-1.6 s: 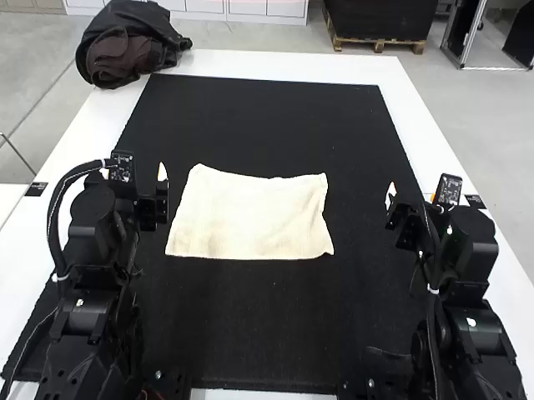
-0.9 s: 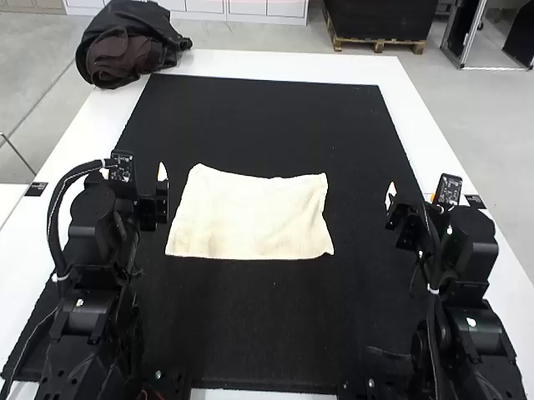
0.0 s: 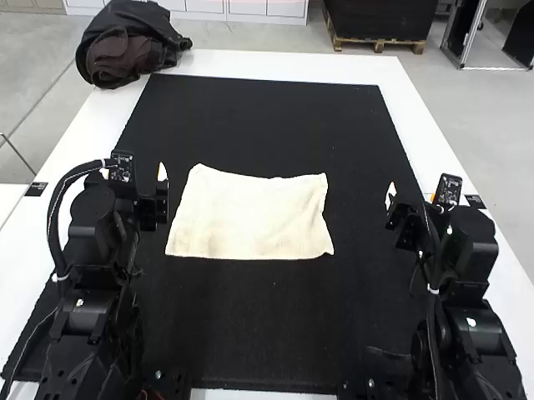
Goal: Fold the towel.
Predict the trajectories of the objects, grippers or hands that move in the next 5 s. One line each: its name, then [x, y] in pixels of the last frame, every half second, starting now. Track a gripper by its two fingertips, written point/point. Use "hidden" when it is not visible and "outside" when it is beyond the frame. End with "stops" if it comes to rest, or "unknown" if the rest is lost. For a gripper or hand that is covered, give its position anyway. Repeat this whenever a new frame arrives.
robot's left gripper: [116, 165]/[162, 167] [116, 165]/[162, 167] [116, 165]/[162, 167] [116, 165]/[162, 167] [116, 165]/[162, 167] [116, 165]/[162, 167] [117, 165]/[162, 167] [102, 132]/[152, 133] [93, 29]/[146, 35] [121, 101]/[162, 108] [143, 186]/[178, 193]
robot's right gripper: [394, 185]/[435, 190] [394, 185]/[435, 190] [394, 185]/[435, 190] [394, 185]/[435, 190] [394, 185]/[435, 190] [394, 185]/[435, 190] [394, 184]/[436, 188] [406, 156]/[453, 152] [416, 61]/[465, 53] [380, 138]/[416, 138] [372, 152]/[407, 143]

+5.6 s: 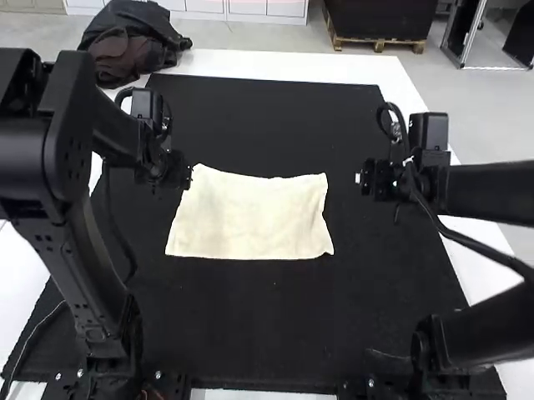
robot's left gripper: [157, 172]/[190, 173] [163, 174]/[195, 174] [167, 176]/[198, 176] [169, 176]/[199, 175] [174, 182]/[203, 181] [175, 185]/[204, 184] [180, 187]/[196, 187] [191, 184]/[191, 184] [191, 178]/[191, 178] [191, 170]/[191, 170] [190, 180]/[190, 180]
robot's right gripper: [359, 173]/[391, 169] [343, 173]/[371, 172] [326, 177]/[352, 176] [320, 182]/[344, 183] [313, 183]/[336, 184] [310, 181]/[333, 182] [312, 185]/[325, 184] [317, 191]/[317, 191] [321, 179]/[322, 179] [325, 184]/[325, 184] [328, 188]/[328, 188]

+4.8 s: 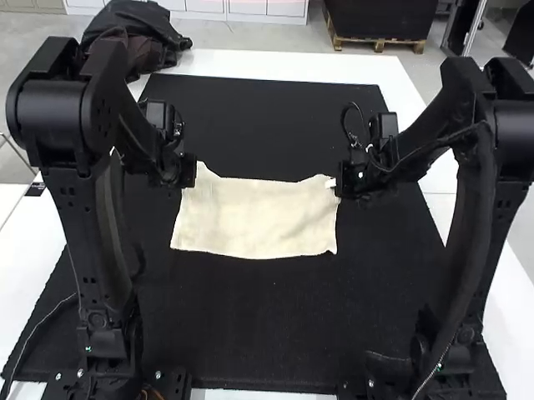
robot's left gripper: [191, 174]/[191, 174] [188, 171]/[188, 171] [187, 165]/[187, 165] [187, 166]/[187, 166] [186, 168]/[186, 168] [186, 158]/[186, 158] [187, 161]/[187, 161] [186, 163]/[186, 163] [181, 175]/[181, 175] [179, 175]/[179, 175] [177, 185]/[177, 185]
robot's right gripper: [328, 182]/[328, 182] [327, 183]/[327, 183] [326, 173]/[326, 173] [328, 166]/[328, 166] [328, 180]/[328, 180] [325, 181]/[325, 181] [325, 172]/[325, 172] [324, 164]/[324, 164] [323, 177]/[323, 177] [331, 180]/[331, 180] [331, 195]/[331, 195]

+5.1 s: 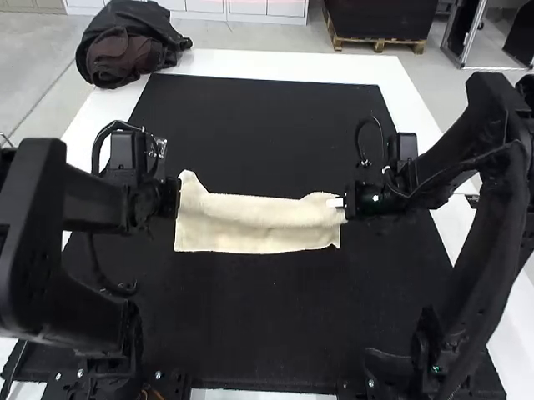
cream towel: [257, 221] [258, 228] [258, 230] [258, 231] [259, 232] [259, 233] [259, 233] [260, 233] [261, 232] [262, 227] [252, 227]
robot's left gripper: [176, 188]/[176, 188] [176, 206]/[176, 206] [177, 210]/[177, 210] [161, 218]/[186, 226] [155, 208]/[188, 219] [155, 207]/[188, 218] [154, 207]/[187, 218] [143, 206]/[178, 214] [141, 203]/[176, 211] [140, 198]/[175, 207] [131, 190]/[167, 197]
robot's right gripper: [331, 200]/[331, 200] [332, 217]/[332, 217] [331, 228]/[331, 228] [319, 221]/[337, 217] [324, 215]/[343, 213] [324, 222]/[345, 211] [328, 221]/[344, 212] [336, 217]/[336, 217] [336, 212]/[336, 212] [332, 191]/[332, 191] [301, 186]/[301, 186]

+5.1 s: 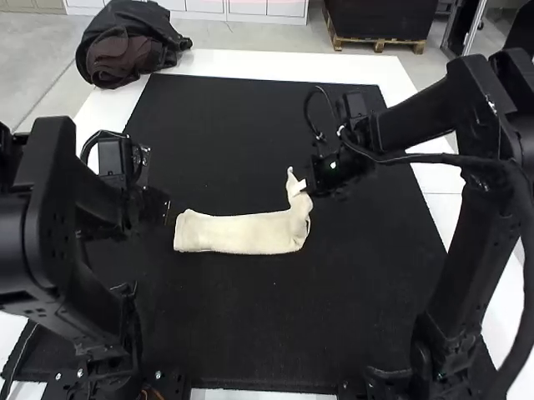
cream towel: [250, 227] [243, 227] [233, 225] [226, 227] [219, 228] [217, 228] stops
robot's left gripper: [128, 190]/[165, 197] [118, 192]/[156, 197] [114, 193]/[152, 197] [114, 193]/[152, 197] [114, 195]/[153, 198] [114, 197]/[153, 199] [114, 193]/[152, 195] [113, 193]/[152, 195] [113, 193]/[152, 195] [113, 191]/[152, 192] [111, 183]/[151, 184]
robot's right gripper: [296, 187]/[296, 187] [263, 183]/[263, 183] [238, 184]/[238, 184] [215, 194]/[215, 194] [202, 201]/[202, 201] [194, 195]/[198, 193] [185, 183]/[200, 180] [207, 187]/[207, 187] [207, 202]/[207, 202] [208, 211]/[208, 211] [211, 227]/[211, 227]

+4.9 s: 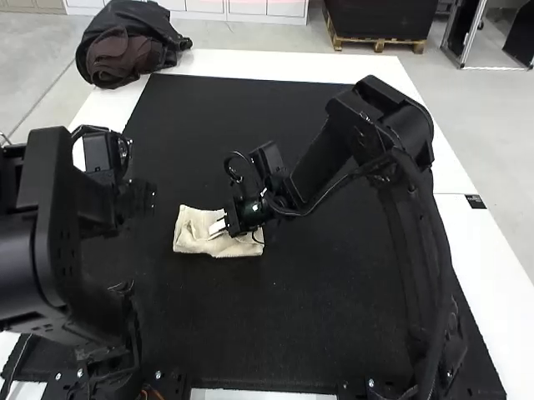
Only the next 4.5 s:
robot's left gripper: [112, 187]/[151, 188] [112, 182]/[151, 183] [110, 174]/[149, 175] [106, 148]/[146, 148] [92, 78]/[137, 80] [96, 26]/[146, 32] [73, 16]/[136, 22] [28, 30]/[102, 25] [86, 99]/[141, 99] [115, 168]/[159, 165]
robot's right gripper: [211, 226]/[211, 226] [206, 244]/[206, 244] [207, 234]/[207, 234] [206, 146]/[206, 146] outside/[282, 5] outside outside outside [440, 114]/[497, 119] [398, 188]/[442, 187]

